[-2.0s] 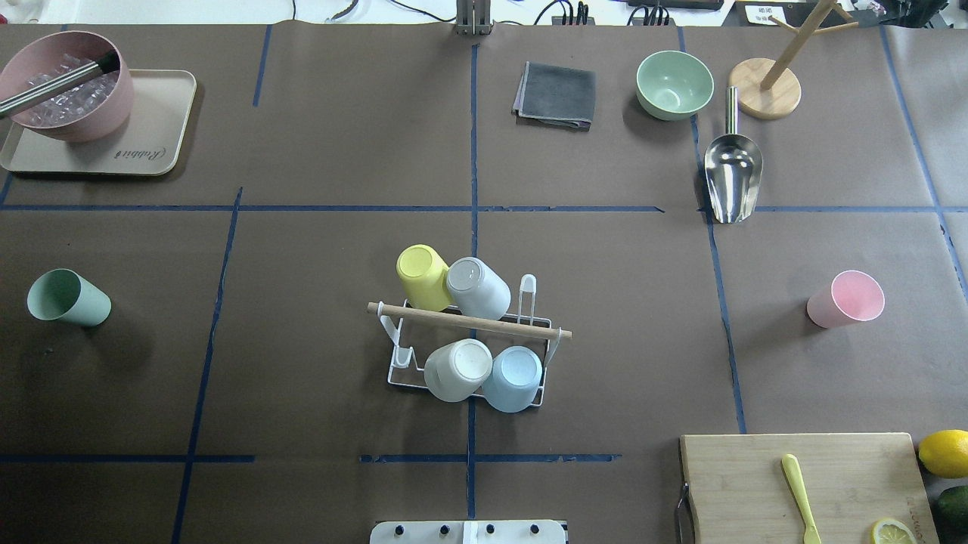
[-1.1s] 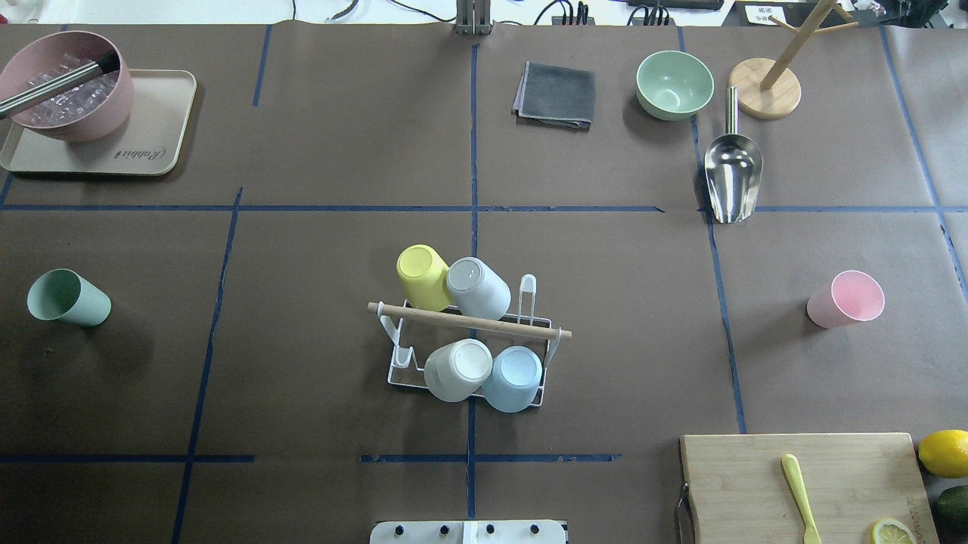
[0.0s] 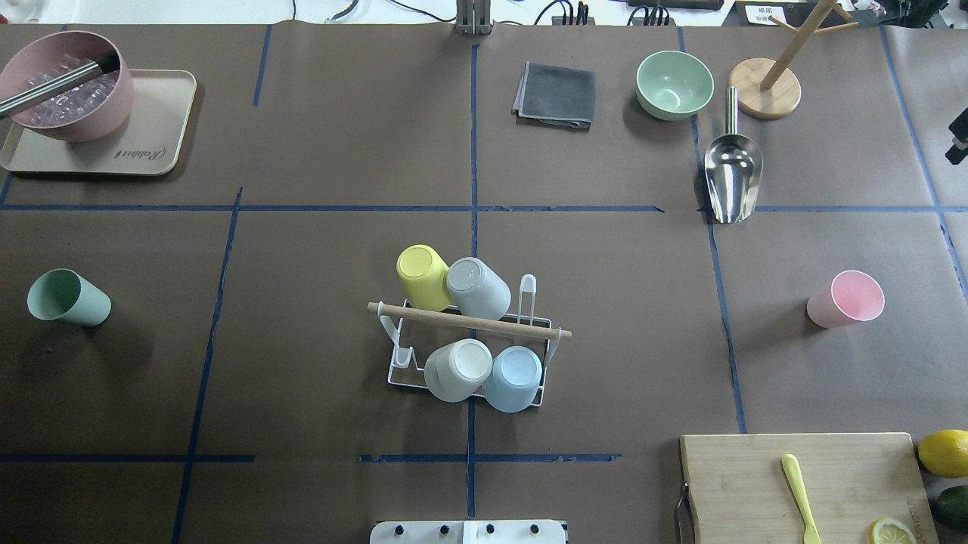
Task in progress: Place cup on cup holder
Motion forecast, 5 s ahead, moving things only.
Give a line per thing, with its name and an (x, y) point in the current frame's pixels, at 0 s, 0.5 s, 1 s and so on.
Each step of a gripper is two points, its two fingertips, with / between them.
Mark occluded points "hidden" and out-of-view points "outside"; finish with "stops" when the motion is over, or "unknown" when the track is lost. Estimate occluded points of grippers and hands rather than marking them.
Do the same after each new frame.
green cup: (68, 298) (68, 298) (68, 298) (68, 298) (68, 298) (68, 298) (68, 298) (67, 302) (62, 310) (60, 307) (81, 272)
pink cup: (845, 299) (845, 299) (845, 299) (845, 299) (845, 299) (845, 299) (845, 299) (847, 300) (854, 303) (862, 300) (853, 275)
robot's left gripper: outside outside (10, 220)/(70, 230) (42, 249)/(99, 260) (37, 256)/(91, 268) (43, 264)/(96, 277) (48, 281)/(101, 294) (44, 298)/(99, 310) (42, 308)/(98, 320) (43, 320)/(84, 328) (35, 313)/(77, 320)
robot's right gripper: (952, 162)/outside (877, 167)/(933, 170) (836, 208)/(892, 210) (827, 242)/(885, 243) (823, 269)/(879, 268) (822, 281)/(876, 279) (815, 286)/(868, 284) (806, 305)/(858, 302) (810, 323)/(860, 319) (822, 325)/(861, 322) (820, 303)/(859, 299)

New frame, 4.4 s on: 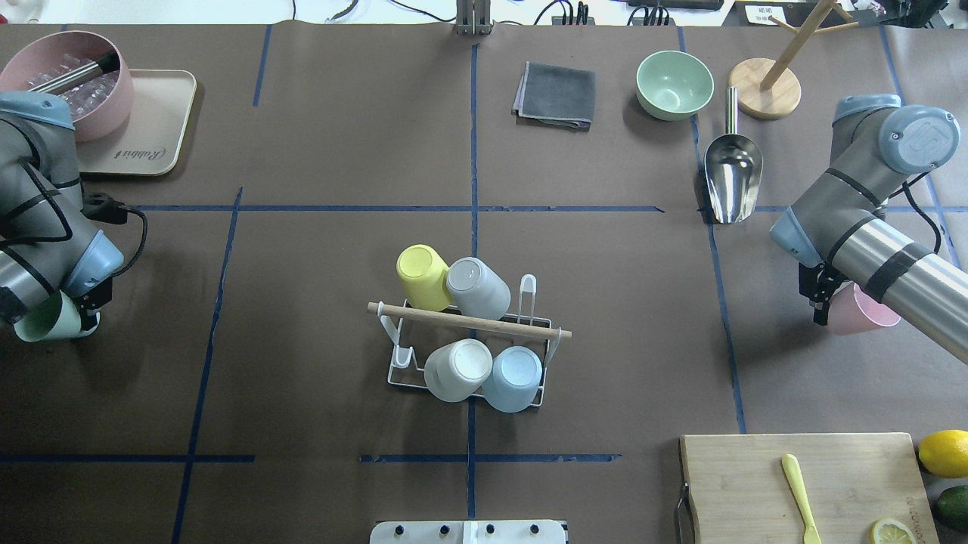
green cup: (56, 314) (77, 279) (98, 245) (118, 210) (178, 176) (244, 143) (316, 153) (394, 191) (390, 276) (382, 324) (381, 342)
pink cup: (864, 305) (855, 280) (846, 255) (838, 230) (800, 202) (758, 173) (718, 143) (681, 113) (628, 104) (579, 107) (550, 133)
robot's left gripper: (42, 315)/(89, 326) (37, 319)/(78, 326) (38, 278)/(79, 287) (110, 205)/(142, 222) (168, 160)/(193, 185) (248, 125)/(268, 157) (328, 121)/(347, 161) (407, 170)/(425, 220) (404, 251)/(421, 307) (388, 300)/(403, 355) (394, 317)/(412, 371)
robot's right gripper: (821, 325)/(860, 322) (821, 311)/(860, 308) (813, 276)/(851, 267) (790, 250)/(826, 239) (755, 209)/(782, 194) (716, 190)/(732, 167) (681, 166)/(690, 136) (647, 133)/(655, 97) (590, 118)/(605, 80) (534, 105)/(556, 72) (515, 125)/(532, 95)

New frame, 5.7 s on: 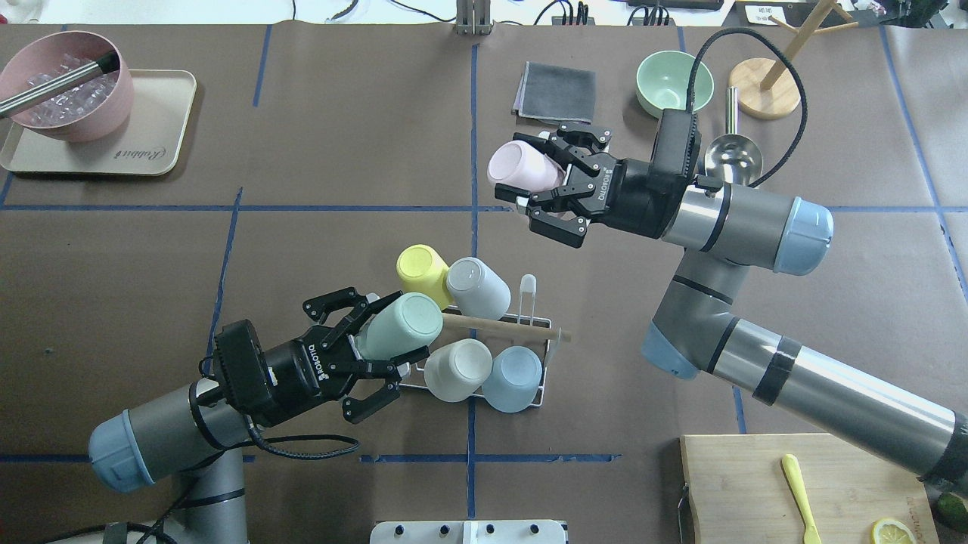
green cup: (399, 328) (405, 327) (405, 332) (401, 336) (402, 348) (404, 361) stops
pink cup: (526, 169) (506, 226) (508, 259) (515, 267) (518, 269) (520, 270) (528, 295) stops
robot's left gripper: (406, 300)/(428, 348) (411, 298)/(433, 345) (411, 306)/(432, 352) (407, 310)/(428, 356) (399, 305)/(425, 362) (393, 298)/(422, 362) (365, 225)/(403, 289) (327, 120)/(377, 179) (284, 108)/(334, 159) (206, 140)/(251, 183) (91, 165)/(149, 192)
robot's right gripper: (494, 186)/(510, 142) (472, 249)/(485, 203) (477, 278)/(489, 232) (485, 287)/(496, 241) (489, 287)/(500, 242) (491, 288)/(501, 244) (494, 300)/(508, 239) (497, 279)/(512, 218) (500, 234)/(520, 179) (511, 196)/(537, 148) (529, 176)/(560, 135)

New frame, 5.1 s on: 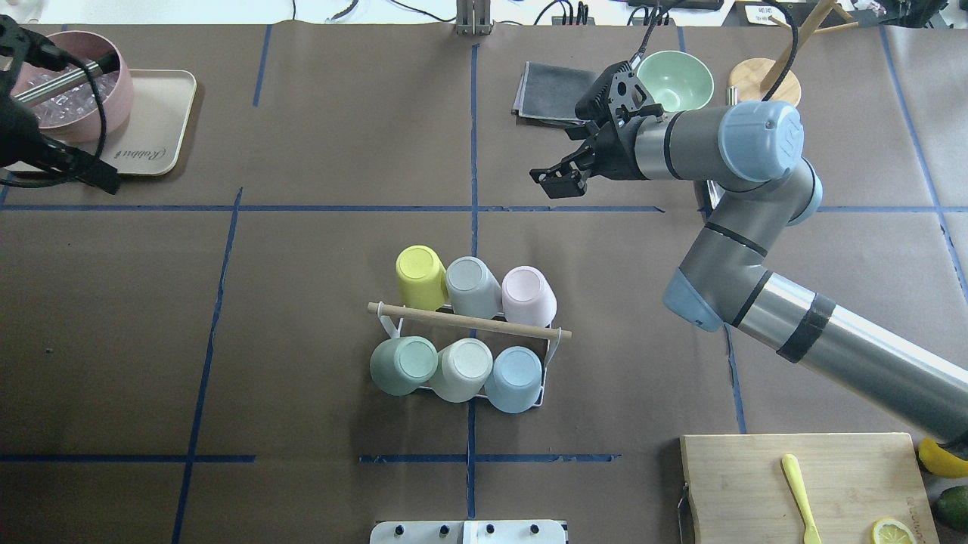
robot's left gripper: (52, 164)/(116, 187) outside outside outside outside outside outside outside outside outside outside
robot's right gripper: (534, 175)/(566, 135) (577, 167)/(617, 132) (642, 153)/(689, 124) (694, 177)/(743, 158) (769, 192)/(818, 184) (842, 191)/(893, 188) (944, 216)/outside outside outside stops

